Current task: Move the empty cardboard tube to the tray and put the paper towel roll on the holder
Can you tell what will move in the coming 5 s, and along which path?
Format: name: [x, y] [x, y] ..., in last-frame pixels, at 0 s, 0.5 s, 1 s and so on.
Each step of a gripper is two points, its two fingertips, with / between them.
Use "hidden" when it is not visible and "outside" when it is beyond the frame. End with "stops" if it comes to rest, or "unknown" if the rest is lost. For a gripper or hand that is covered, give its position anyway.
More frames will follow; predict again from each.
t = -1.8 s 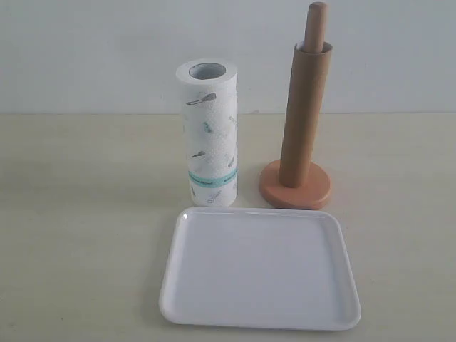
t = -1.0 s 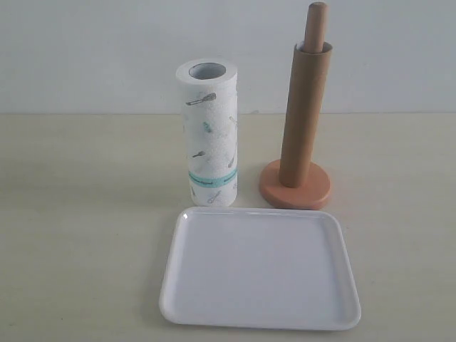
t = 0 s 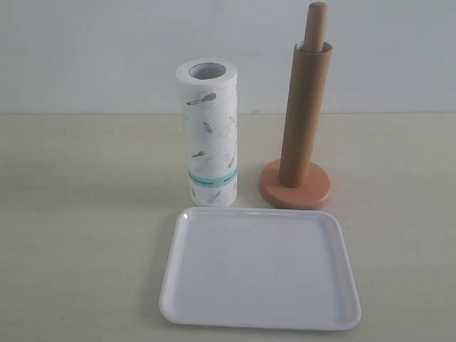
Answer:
brown cardboard tube: [305, 115] [305, 115] [305, 115] [305, 115] [305, 115] [305, 115] [307, 109] [312, 83] hidden hidden hidden
robot's right gripper: outside outside outside [398, 114]/[399, 113] [324, 133]/[344, 123] [304, 104]/[343, 94] [282, 96]/[321, 87] [292, 77]/[318, 73] outside outside outside

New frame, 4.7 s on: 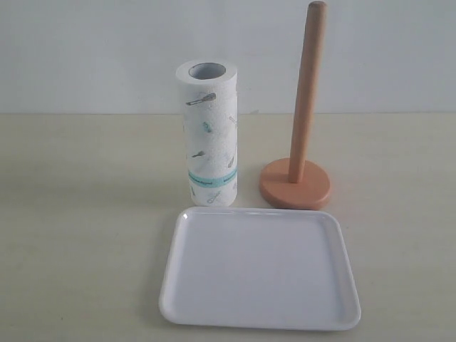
brown cardboard tube: hidden hidden hidden [287, 210] [330, 204] [370, 218] [326, 232] [272, 244] [267, 254] [261, 274] [261, 287]
robot's right gripper: outside [426, 28]/outside [322, 188]/[351, 165] [221, 182]/[256, 155] [227, 158]/[268, 109] [346, 219]/[368, 173] [259, 253]/[259, 215] [228, 273]/[229, 237] [220, 275]/[223, 240] [222, 279]/[228, 241] [209, 223]/[209, 222]

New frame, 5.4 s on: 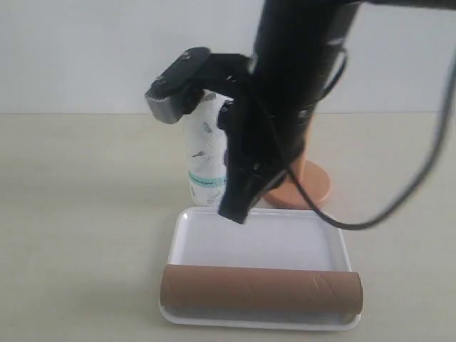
robot's right gripper: [238, 202]/[239, 201] [427, 186]/[428, 185] outside outside outside outside outside outside outside stops

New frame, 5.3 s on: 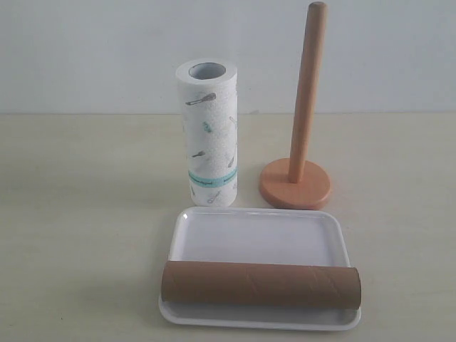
white patterned paper towel roll: [210, 132] [210, 132] [210, 132] [210, 132] [210, 132] [211, 132] [213, 132] [217, 131] [217, 123] [209, 90] [247, 59]
robot's left gripper: outside outside [25, 91]/[30, 93] [117, 126]/[139, 139] [142, 139]/[179, 163] [175, 118]/[213, 148] [212, 104]/[247, 137] [209, 110]/[246, 139] [221, 107]/[251, 124] [213, 66]/[247, 86] outside

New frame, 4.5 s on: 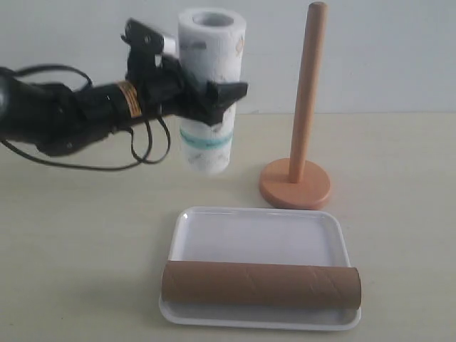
brown cardboard tube: [261, 285] [261, 285] [261, 285] [261, 285] [261, 285] [261, 285] [261, 285] [257, 292] stops
white patterned paper towel roll: [209, 90] [247, 59] [284, 28] [313, 6] [319, 22] [329, 43] [328, 62] [301, 101] [295, 113] [296, 117] [298, 122]
robot's left gripper: [213, 66]/[247, 86] outside outside outside outside outside/[388, 5] [329, 16]/[381, 21] [287, 79]/[334, 85] [292, 90]/[345, 107] [297, 34]/[364, 51] outside

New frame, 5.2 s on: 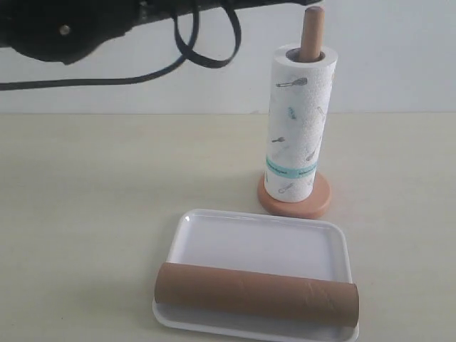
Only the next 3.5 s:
robot's left gripper: outside [147, 44]/[151, 45] [86, 60]/[90, 62] outside outside outside outside outside

